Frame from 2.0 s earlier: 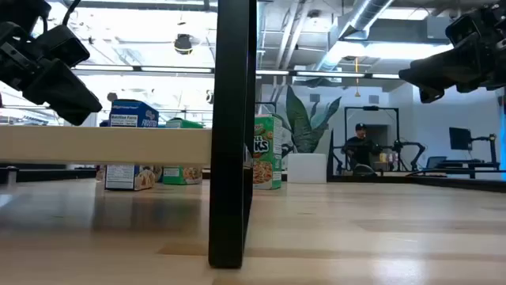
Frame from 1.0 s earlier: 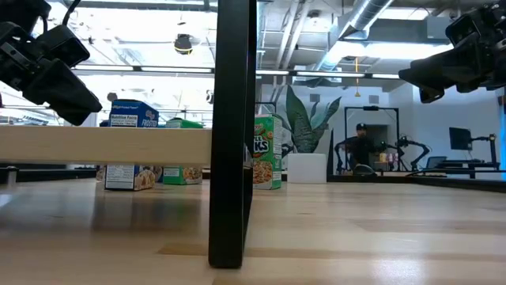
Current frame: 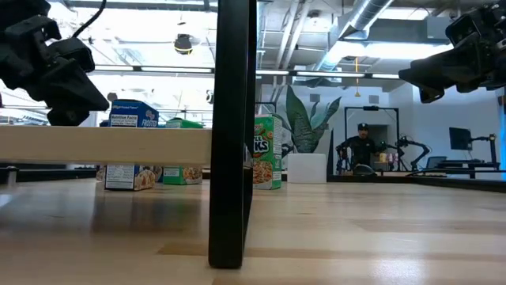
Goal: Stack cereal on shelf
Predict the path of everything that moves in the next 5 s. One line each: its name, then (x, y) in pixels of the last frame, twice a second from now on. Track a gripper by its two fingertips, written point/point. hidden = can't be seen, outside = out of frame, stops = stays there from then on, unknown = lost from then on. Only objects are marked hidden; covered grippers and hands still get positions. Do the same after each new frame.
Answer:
robot's left gripper: (118, 105)/(118, 105) (127, 104)/(127, 104) (142, 50)/(139, 33) outside outside outside (130, 41)/(128, 33) (142, 69)/(136, 63) (152, 77)/(145, 72) (144, 100)/(134, 97) (138, 119)/(127, 118)
robot's right gripper: (408, 74)/(396, 83) (407, 71)/(396, 80) (406, 56)/(395, 74) outside outside outside outside/(376, 7) outside/(377, 11) stops

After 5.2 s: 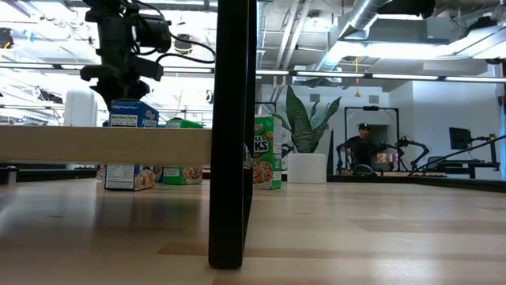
blue Frosted Flakes box: (115, 151) (115, 151) (116, 151) (117, 151) (117, 151) (117, 151) (117, 151) (117, 151) (116, 151) (110, 140) (93, 100)
robot's left gripper: (138, 121)/(126, 121) (138, 121)/(125, 121) (141, 118)/(126, 118) (139, 119)/(121, 118) (139, 118)/(122, 119) (139, 118)/(122, 119) (141, 118)/(124, 118) (139, 124)/(120, 124) (139, 124)/(126, 124) (131, 119)/(121, 119) (116, 75)/(106, 71)

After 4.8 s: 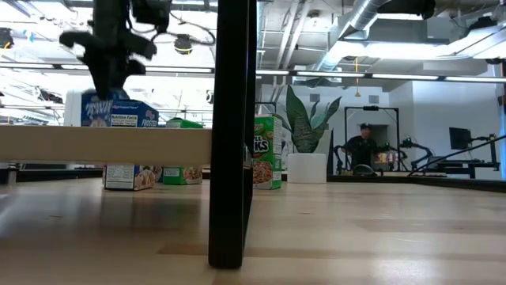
blue Frosted Flakes box: (105, 125) (74, 62) hidden hidden hidden hidden hidden hidden hidden hidden hidden
robot's left gripper: (124, 99)/(115, 97) (100, 35)/(88, 26) outside outside outside outside outside outside outside outside outside

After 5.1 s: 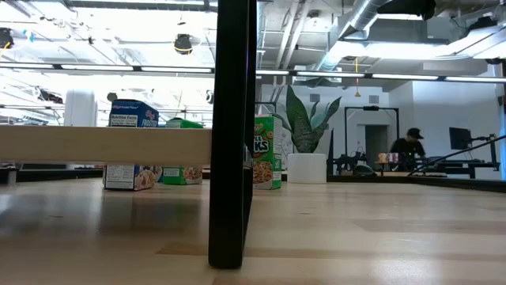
light blue Rice Krispies box: (130, 150) (130, 150) (130, 150) (130, 150) (132, 150) (134, 150) (134, 150) (134, 150) (131, 148) (125, 144) (121, 96)
robot's left gripper: (1, 20)/outside (98, 40)/(92, 28) (145, 61)/(139, 55) (154, 97)/(147, 94) (147, 116)/(139, 113) (153, 107)/(148, 104) (153, 107)/(142, 104) (152, 120)/(140, 116) (149, 120)/(142, 118) (145, 116)/(139, 115) (142, 69)/(135, 63)

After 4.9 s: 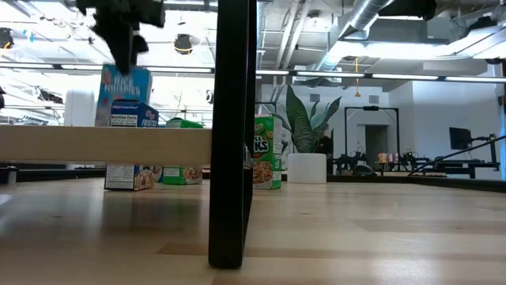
light blue Rice Krispies box: (123, 103) (113, 49) (97, 45) (81, 54) (73, 63) (66, 72) (58, 81) (54, 79) (54, 79) (57, 81) (58, 82)
robot's left gripper: (142, 77)/(136, 73) (137, 24)/(128, 12) (134, 10)/outside (120, 31)/(98, 18) (104, 53)/(77, 41) (98, 64)/(71, 54) (98, 65)/(71, 56) (90, 65)/(61, 53) (94, 68)/(48, 48) (103, 34)/(56, 2) (164, 27)/(166, 20)

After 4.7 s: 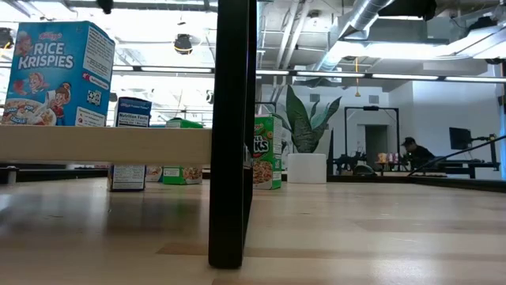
green Apple Jacks box: (183, 151) (183, 151) (183, 151) (183, 151) (183, 151) (184, 151) (184, 151) (186, 128) (189, 70) (193, 12) (168, 36)
robot's left gripper: (122, 18)/outside (177, 42)/(187, 39) (191, 94)/(202, 97) (187, 107)/(202, 109) (188, 111)/(203, 113) (185, 125)/(200, 126) (187, 125)/(197, 126) (189, 123)/(194, 122) (185, 69)/(187, 61) outside (178, 18)/(168, 3)

